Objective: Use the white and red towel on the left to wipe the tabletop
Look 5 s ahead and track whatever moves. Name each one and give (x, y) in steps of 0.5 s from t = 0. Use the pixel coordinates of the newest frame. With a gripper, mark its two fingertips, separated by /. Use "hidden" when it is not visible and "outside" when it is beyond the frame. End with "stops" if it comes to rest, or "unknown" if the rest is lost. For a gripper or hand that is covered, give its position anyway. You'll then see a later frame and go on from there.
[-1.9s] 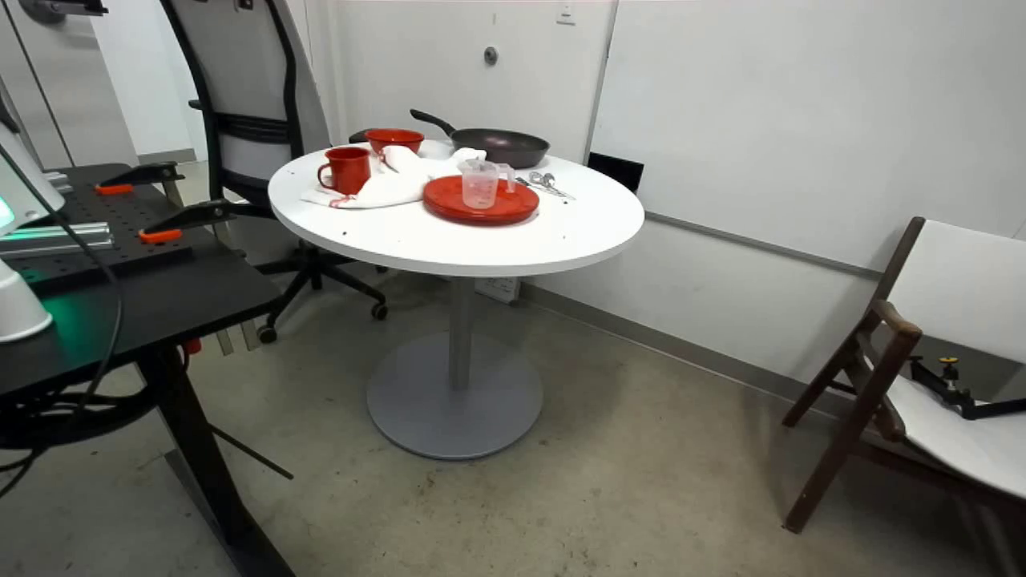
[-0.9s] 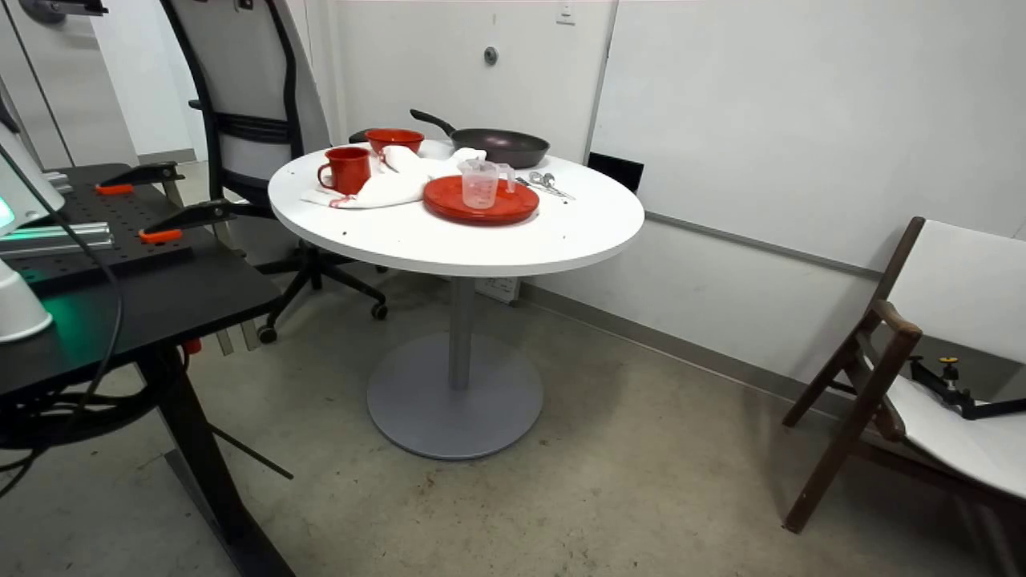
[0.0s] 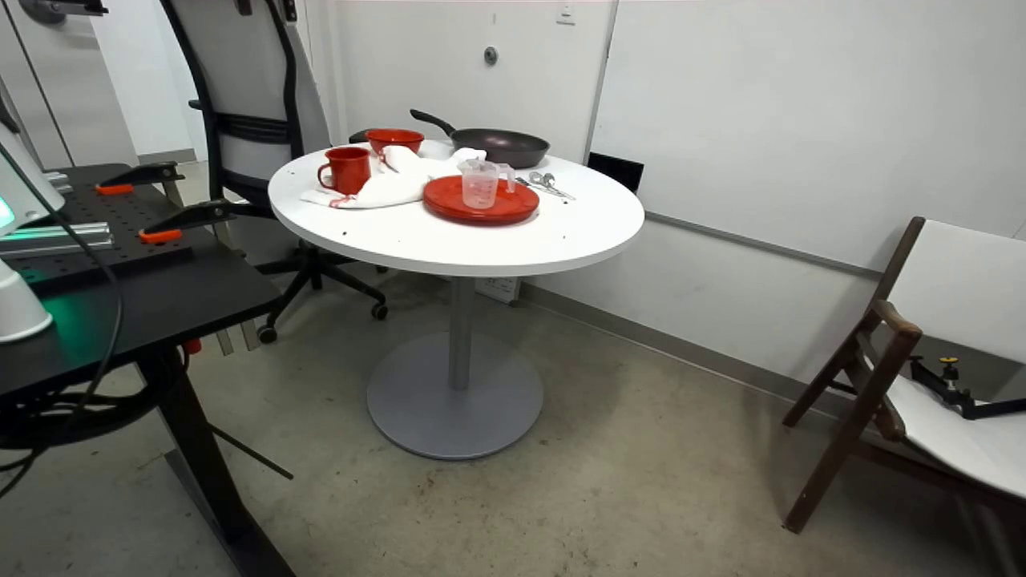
gripper: (288, 24)/(246, 16) (353, 30)/(312, 24) (408, 74)/(371, 66) (440, 109)/(407, 100) (449, 124)/(417, 117) (438, 133)/(406, 128) (441, 146)/(407, 142) (435, 157)/(401, 152) (439, 160)/(406, 156) (432, 172)/(403, 168) (418, 178)/(408, 176)

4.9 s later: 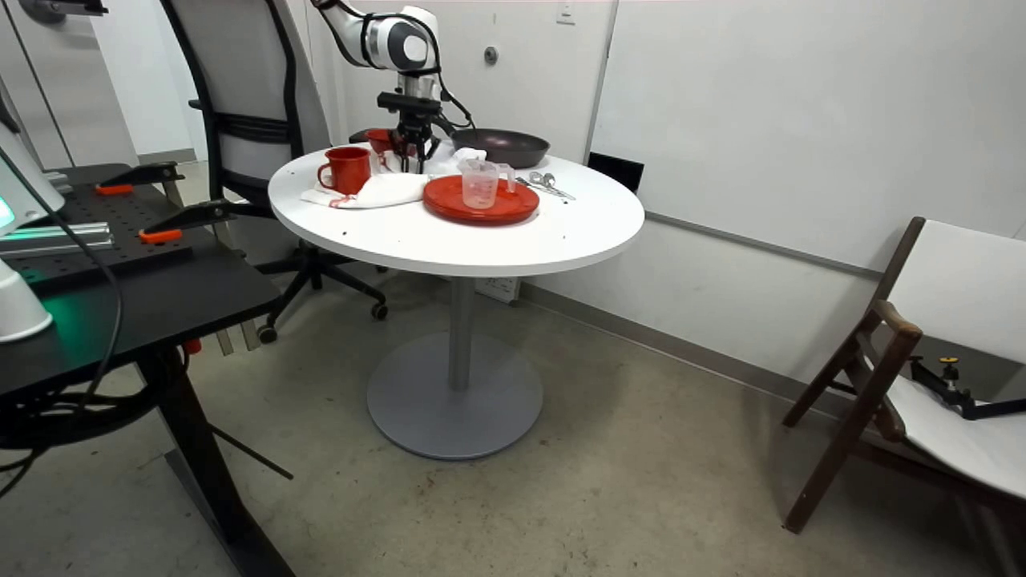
crumpled white and red towel: (428, 162) (428, 162) (424, 162) (408, 162) (377, 163) (358, 163) (372, 161) (397, 156) stops
red mug: (346, 170) (346, 170) (346, 170) (346, 170) (337, 174) (328, 178) stops
gripper: (420, 178)/(407, 176) (413, 177)/(412, 177) (410, 177)/(410, 177) (386, 178)/(385, 178) (348, 183)/(347, 183) (326, 185)/(325, 184) (356, 170)/(355, 170) (400, 148)/(399, 147) (405, 149)/(404, 149) (401, 162)/(401, 162) (401, 168)/(400, 168)

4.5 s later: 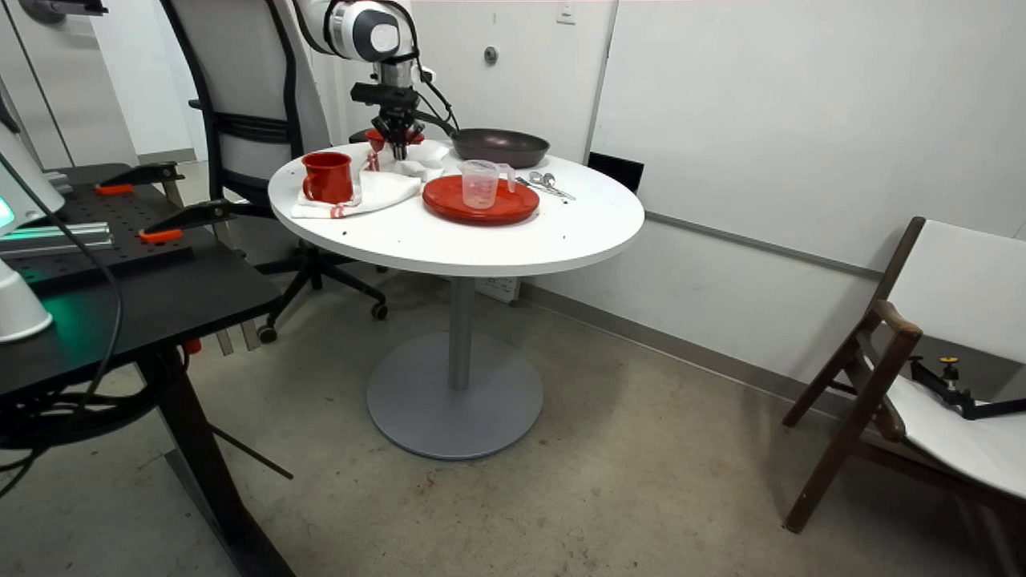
crumpled white and red towel: (406, 160) (400, 161) (395, 161) (388, 162) (370, 163) (361, 163) (364, 163) (378, 163) (404, 163) (418, 163) (432, 164)
gripper: (401, 162)/(401, 162) (401, 168)/(400, 168) (399, 175)/(398, 175) (381, 176)/(380, 176) (351, 179)/(351, 179) (334, 182)/(334, 182) (340, 181)/(340, 180) (366, 176)/(365, 175) (397, 174)/(396, 173) (413, 173)/(412, 173) (433, 174)/(432, 174)

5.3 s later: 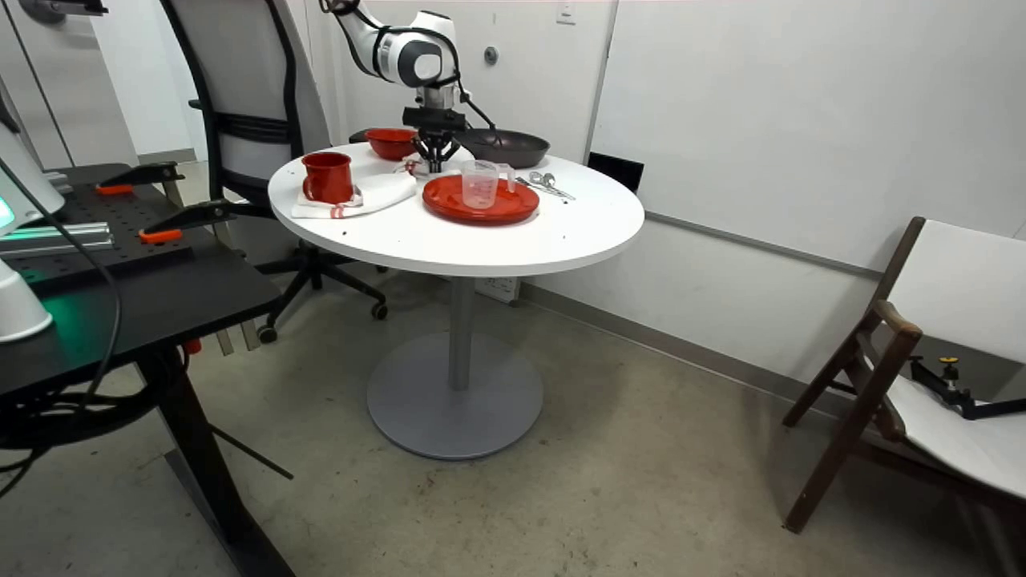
crumpled white and red towel: (438, 165) (440, 165) (443, 164) (445, 163) (435, 163) (424, 162) (410, 162) (374, 165) (344, 166) (341, 166) (363, 161)
gripper: (436, 178)/(436, 177) (439, 179)/(438, 179) (441, 177)/(440, 177) (453, 164)/(453, 164) (457, 171)/(456, 171) (439, 176)/(439, 176) (405, 176)/(404, 176) (357, 179)/(356, 179) (316, 183)/(315, 183) (314, 183)/(314, 183) (359, 159)/(358, 159)

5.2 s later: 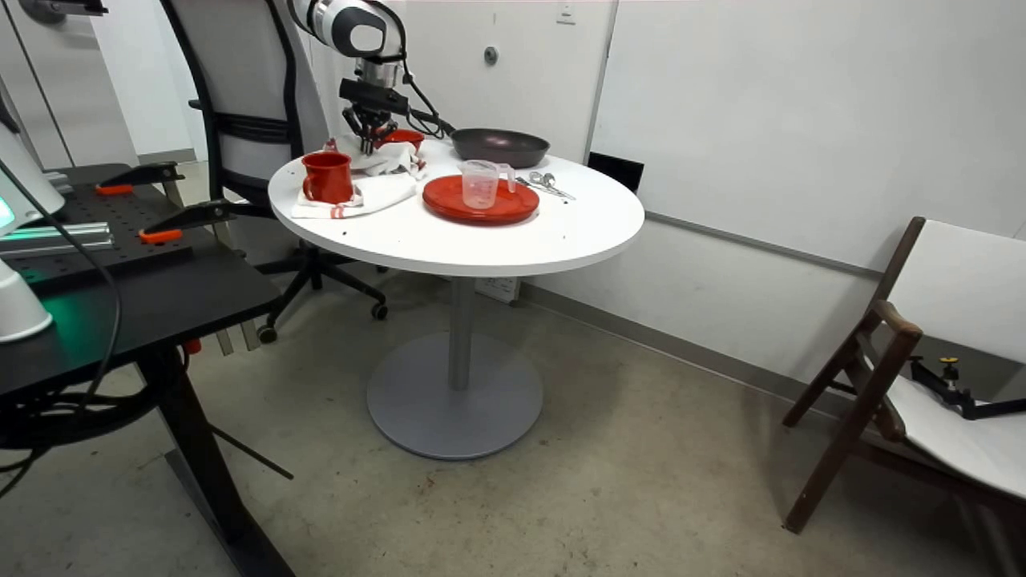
crumpled white and red towel: (374, 159) (393, 158) (412, 157) (428, 156) (432, 157) (433, 158) (439, 160) (451, 162) stops
gripper: (367, 156)/(366, 156) (391, 153)/(390, 152) (408, 152)/(407, 152) (424, 149)/(423, 149) (429, 150)/(428, 150) (427, 156)/(426, 156) (433, 160)/(433, 160) (449, 167)/(449, 167) (460, 171)/(459, 171) (459, 172)/(459, 172) (451, 171)/(450, 171)

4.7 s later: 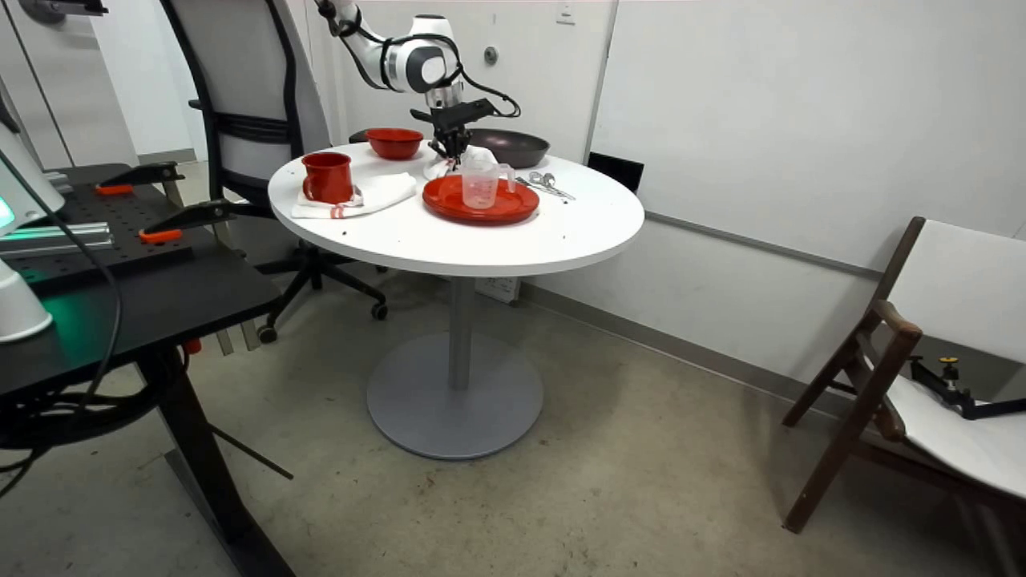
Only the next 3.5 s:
crumpled white and red towel: (460, 165) (450, 165) (427, 165) (403, 165) (380, 165) stops
gripper: (457, 172)/(456, 172) (443, 171)/(443, 171) (418, 174)/(417, 174) (380, 177)/(379, 177) (357, 178)/(356, 177) (371, 164)/(355, 163) (402, 112)/(364, 109) (377, 50)/(331, 43)

